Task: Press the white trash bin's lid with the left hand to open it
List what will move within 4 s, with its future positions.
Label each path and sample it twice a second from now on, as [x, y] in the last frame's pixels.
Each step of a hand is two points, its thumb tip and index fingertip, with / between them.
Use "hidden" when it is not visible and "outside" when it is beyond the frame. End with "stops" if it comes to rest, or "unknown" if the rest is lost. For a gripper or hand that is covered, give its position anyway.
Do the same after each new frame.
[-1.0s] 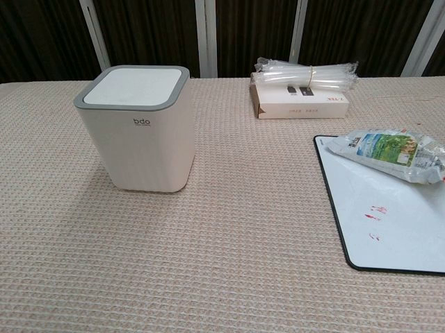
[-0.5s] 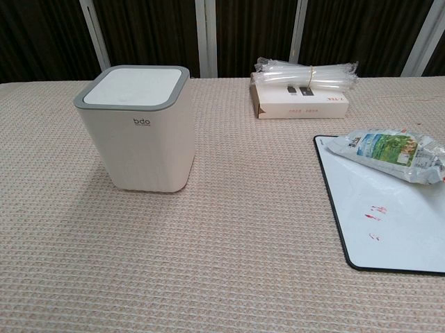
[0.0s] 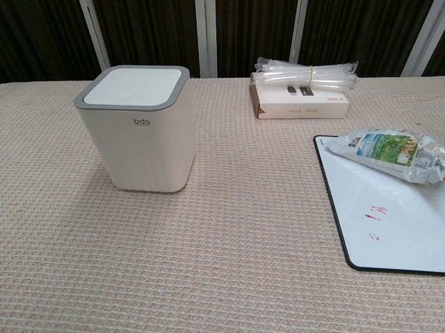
white trash bin with lid: [138, 126] [138, 126] [138, 126] [138, 126] [138, 126] [139, 126] [140, 127] [140, 107] [140, 103]
left robot hand: outside outside outside [38, 73]/[88, 54] [78, 93]/[123, 76] [89, 108]/[131, 91] [94, 116]/[135, 99] [77, 72]/[121, 32] outside

